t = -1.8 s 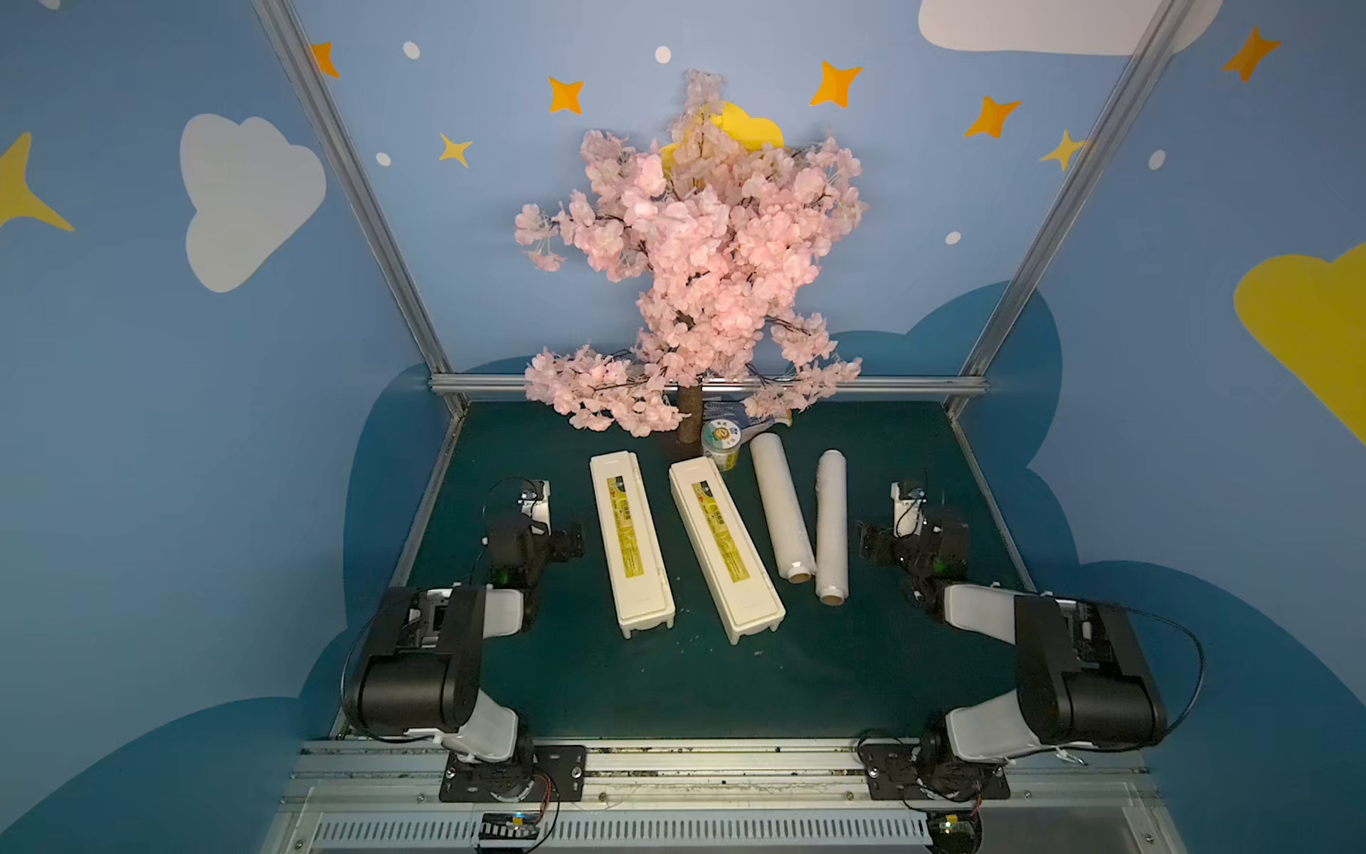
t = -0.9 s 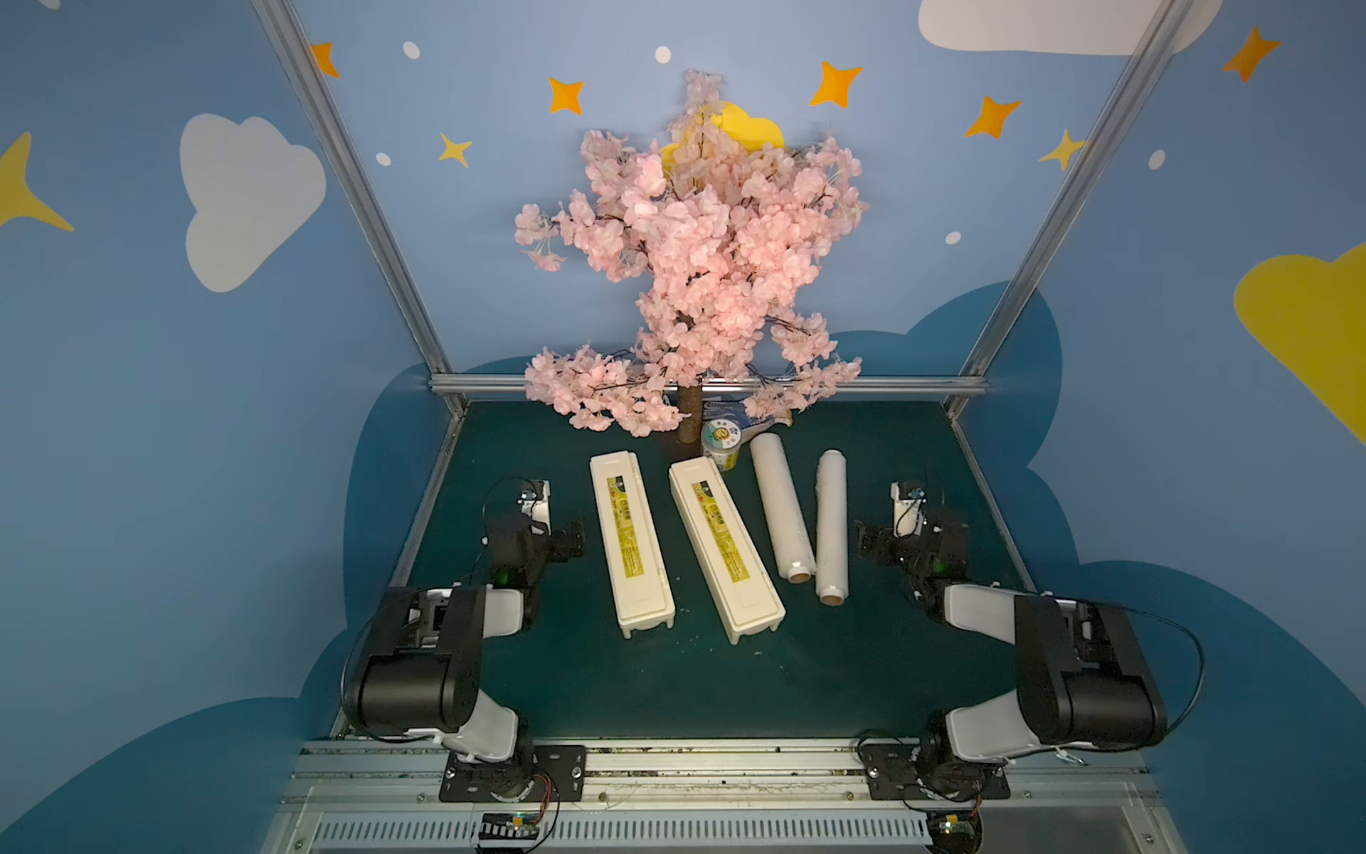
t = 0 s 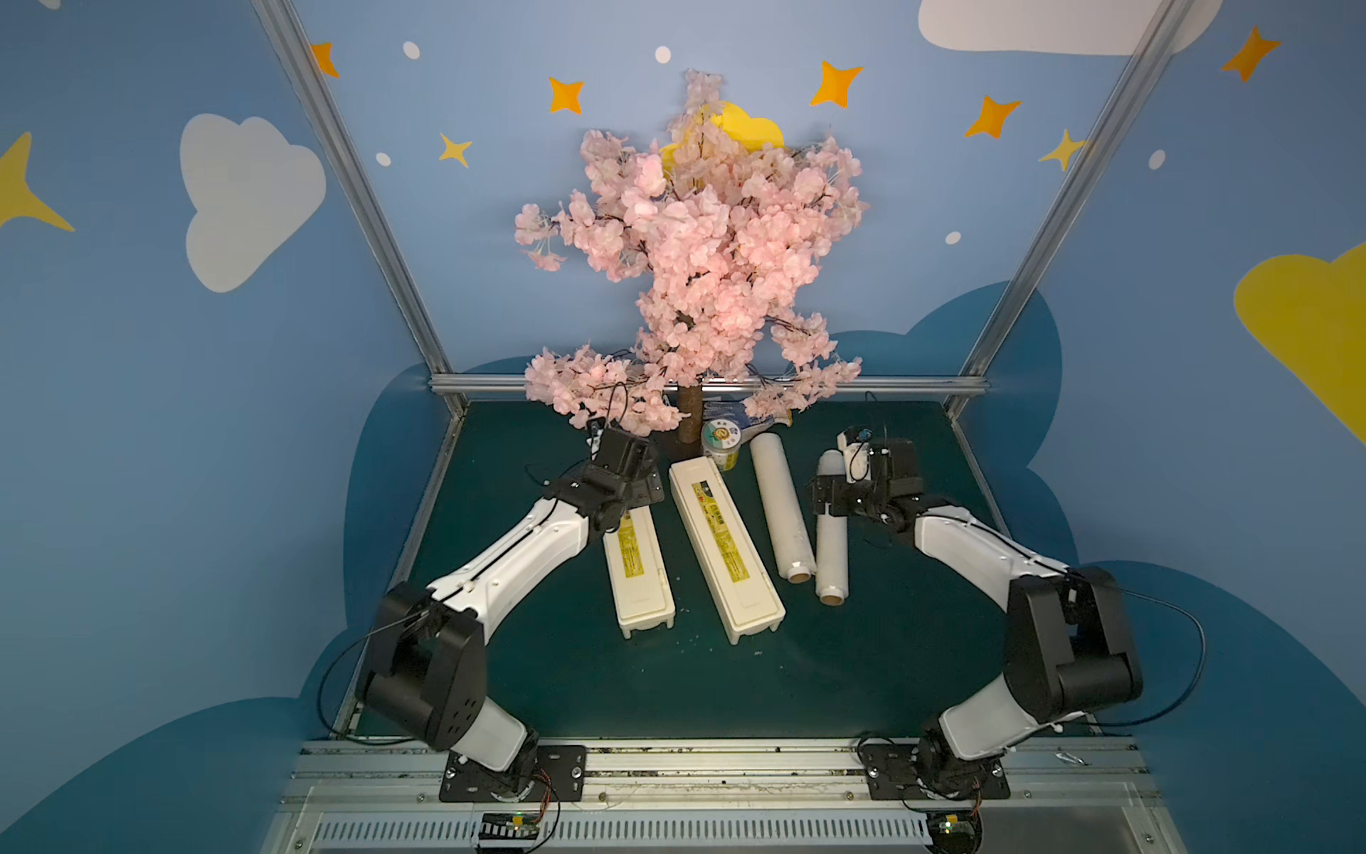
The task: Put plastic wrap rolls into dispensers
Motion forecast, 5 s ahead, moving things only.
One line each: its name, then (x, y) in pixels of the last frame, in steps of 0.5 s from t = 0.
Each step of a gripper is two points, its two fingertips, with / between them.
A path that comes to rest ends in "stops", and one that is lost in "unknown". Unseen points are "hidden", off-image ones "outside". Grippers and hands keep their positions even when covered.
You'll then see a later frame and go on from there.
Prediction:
cream dispenser base: (632, 551) (634, 551) (636, 551) (635, 548) (628, 542) (620, 533) (640, 536) (650, 543) (658, 544) stops
cream dispenser lid with yellow label: (630, 538) (632, 538) (634, 538) (633, 535) (625, 529) (613, 520) (632, 521) (644, 526) (651, 529) stops
robot's left gripper: (594, 488)/(645, 475) (593, 513)/(641, 500) (605, 500)/(653, 492) (611, 494)/(657, 493) (620, 488)/(659, 492) (618, 470)/(656, 484) (668, 479)/(694, 509) (691, 491)/(709, 529) (697, 501)/(709, 544) (705, 501)/(715, 545) (708, 493)/(721, 534)
robot's right gripper: (810, 486)/(851, 484) (798, 502)/(838, 499) (791, 508)/(829, 505) (780, 506)/(819, 503) (767, 508)/(801, 501) (747, 507)/(766, 481) (737, 499)/(743, 463) (739, 509)/(737, 470) (745, 526)/(740, 483) (749, 533)/(743, 486) (745, 519)/(739, 475)

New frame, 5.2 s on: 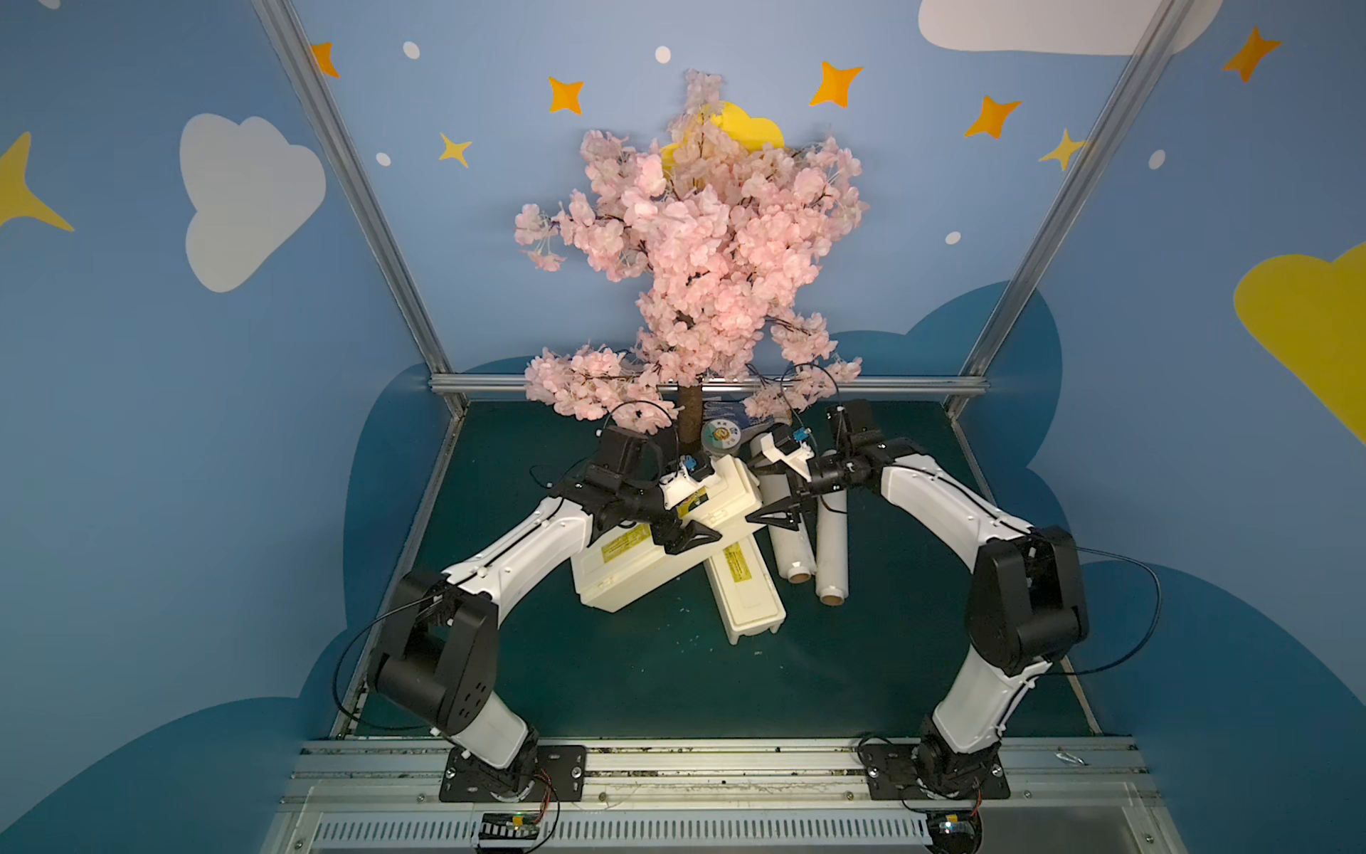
robot's left gripper: (708, 492)/(721, 532) (709, 492)/(722, 535) (717, 474)/(735, 528) (722, 461)/(741, 516) (726, 470)/(740, 522) (724, 455)/(747, 511) (728, 483)/(752, 537) (735, 489)/(751, 521) (734, 488)/(744, 508) (721, 484)/(731, 501) (714, 484)/(730, 514)

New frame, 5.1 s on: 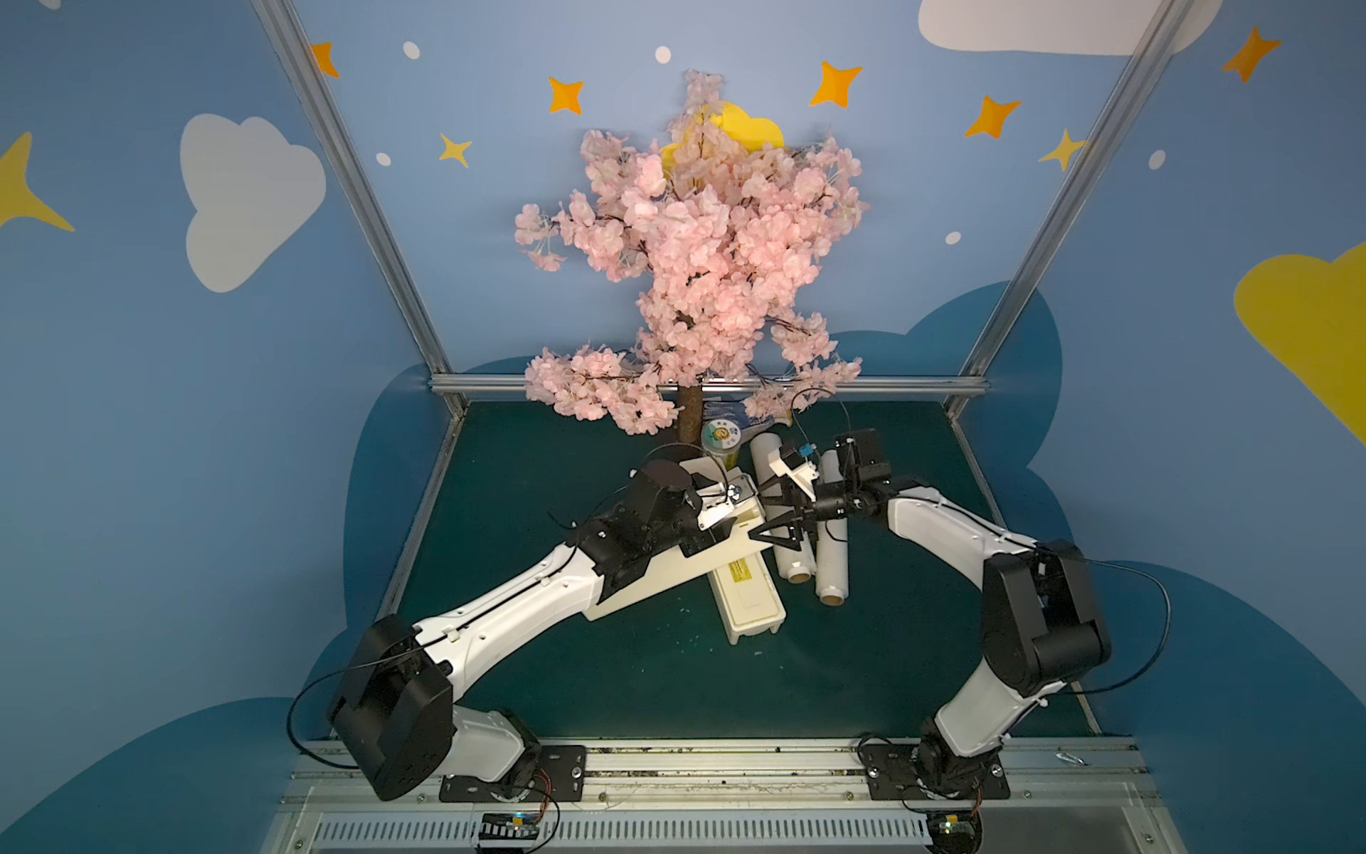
cream dispenser base: (670, 551) (670, 553) (668, 549) (657, 540) (662, 547) (665, 553) (657, 552) (653, 550) (646, 553) (623, 575) (627, 582)
cream dispenser lid with yellow label: (664, 532) (662, 527) (660, 523) (636, 504) (603, 506) (576, 508) stops
robot's left gripper: (714, 482)/(730, 514) (719, 471)/(738, 512) (723, 485)/(731, 502) (702, 467)/(712, 484) (639, 441)/(647, 450) (612, 483)/(631, 498) (646, 495)/(666, 521) (691, 529)/(704, 556) (702, 549)/(702, 549) (675, 541)/(675, 541) (664, 534)/(664, 534)
robot's right gripper: (749, 533)/(747, 500) (751, 536)/(749, 503) (750, 534)/(748, 501) (743, 528)/(741, 494) (747, 532)/(744, 498) (745, 534)/(741, 499) (737, 531)/(730, 496) (736, 527)/(728, 491) (731, 527)/(727, 491) (763, 480)/(770, 447) (778, 467)/(808, 457)

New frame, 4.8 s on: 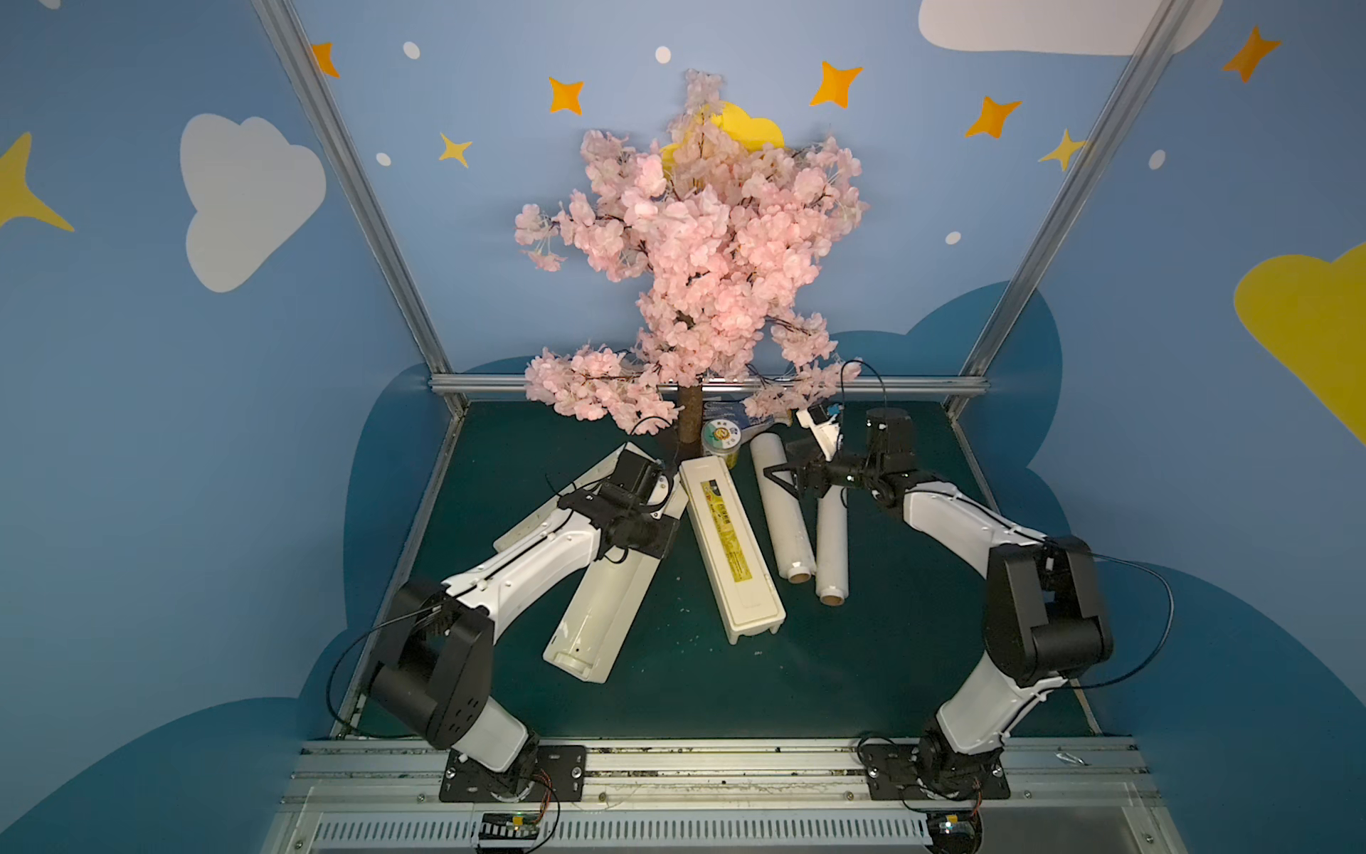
cream dispenser base: (617, 579) (642, 587) (652, 572) stops
thick plastic wrap roll: (781, 506) (781, 506) (781, 506) (782, 506) (787, 506) (784, 504) (693, 548) (659, 550) (654, 554) (654, 561) (655, 570)
robot's left gripper: (664, 534)/(665, 534) (677, 537)/(678, 537) (667, 518)/(688, 516) (644, 487)/(678, 483) (568, 486)/(604, 481) (558, 510)/(593, 505) (549, 510)/(582, 502) (554, 517)/(586, 508) stops
robot's right gripper: (767, 470)/(788, 447) (787, 466)/(823, 467) (768, 491)/(806, 495) (757, 497)/(795, 499) (768, 506)/(799, 506) (773, 477)/(809, 477) (663, 539)/(700, 538) (637, 536)/(672, 542) (636, 540)/(670, 545) (636, 547)/(670, 551) (639, 556)/(673, 558)

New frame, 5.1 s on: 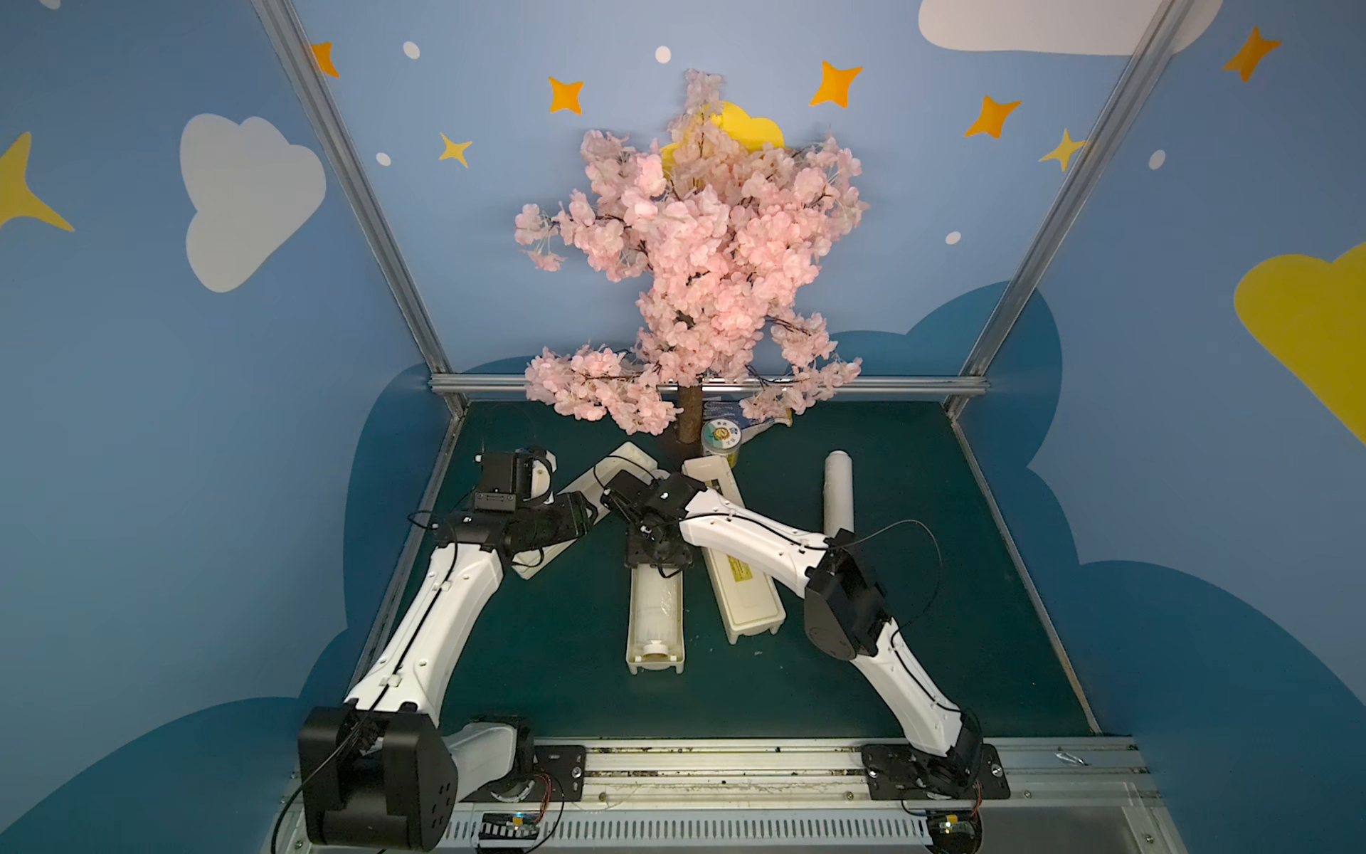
robot's left gripper: (563, 520)/(594, 511) (565, 519)/(596, 511) (566, 522)/(596, 513) (567, 525)/(597, 516) (568, 524)/(598, 516) (576, 526)/(606, 525) (581, 517)/(605, 524) (585, 513)/(603, 523) (591, 515)/(597, 518) (579, 489)/(585, 491) (567, 493)/(574, 496)
robot's right gripper: (638, 557)/(673, 558) (636, 562)/(671, 562) (635, 567)/(671, 568) (634, 571)/(671, 573) (621, 554)/(666, 557) (644, 515)/(695, 509) (716, 487)/(760, 477) (721, 480)/(760, 466) (714, 477)/(750, 461) (702, 480)/(735, 463) (688, 483)/(717, 467)

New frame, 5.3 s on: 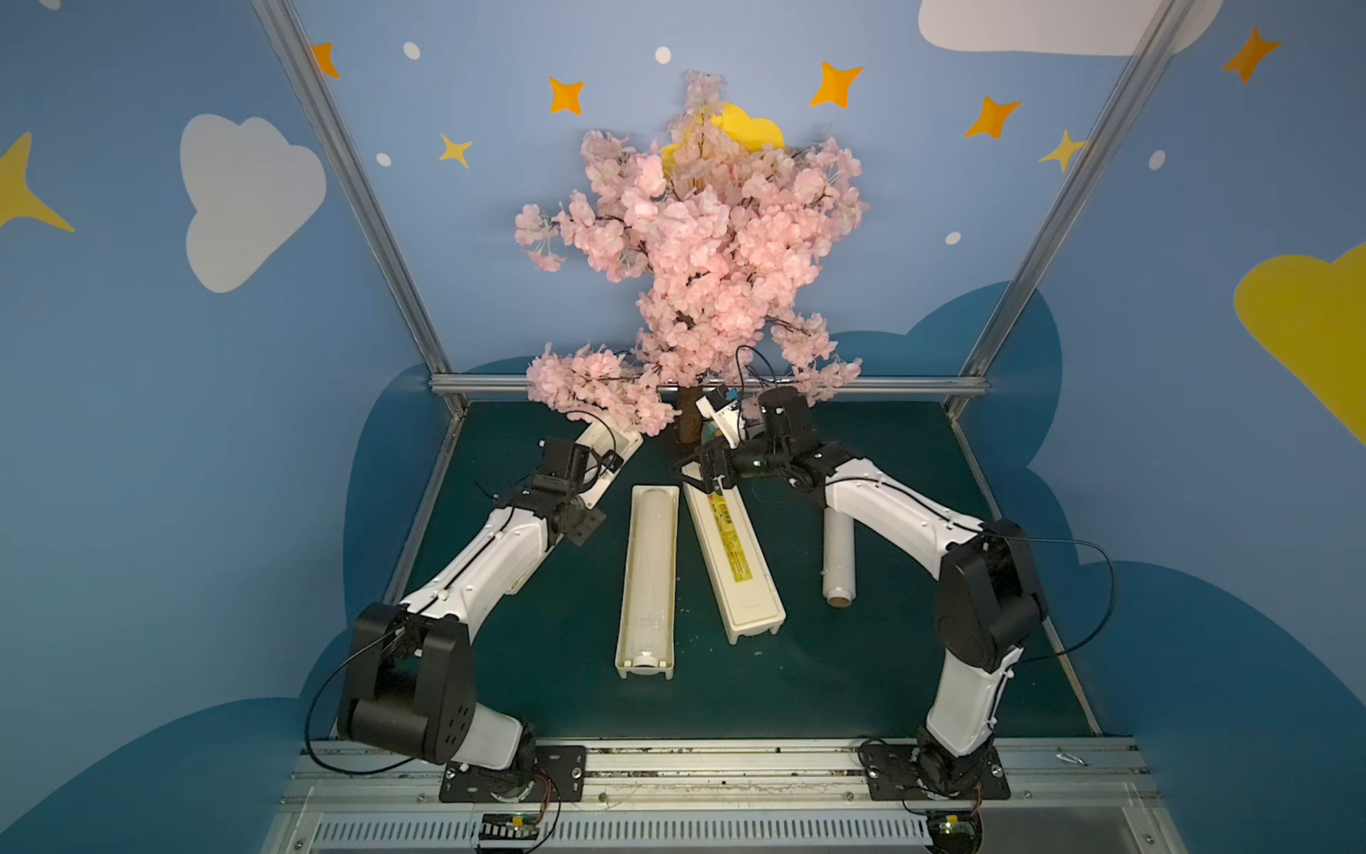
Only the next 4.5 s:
cream dispenser lid with yellow label: (563, 502) (570, 485) (602, 474) (615, 474) (624, 477) (634, 474) (649, 471) (657, 470) stops
robot's left gripper: (575, 505)/(581, 509) (584, 491)/(588, 497) (610, 485)/(613, 491) (626, 488)/(628, 494) (629, 477)/(635, 494) (625, 467)/(649, 503) (587, 483)/(632, 484) (607, 502)/(640, 475) (620, 483)/(640, 440) (643, 467)/(650, 449)
robot's right gripper: (673, 469)/(696, 451) (664, 449)/(682, 426) (678, 439)/(690, 421) (690, 458)/(697, 439) (697, 453)/(699, 447) (705, 451)/(708, 446) (713, 449)/(719, 441) (723, 443)/(730, 436) (717, 460)/(724, 451) (714, 472)/(724, 458)

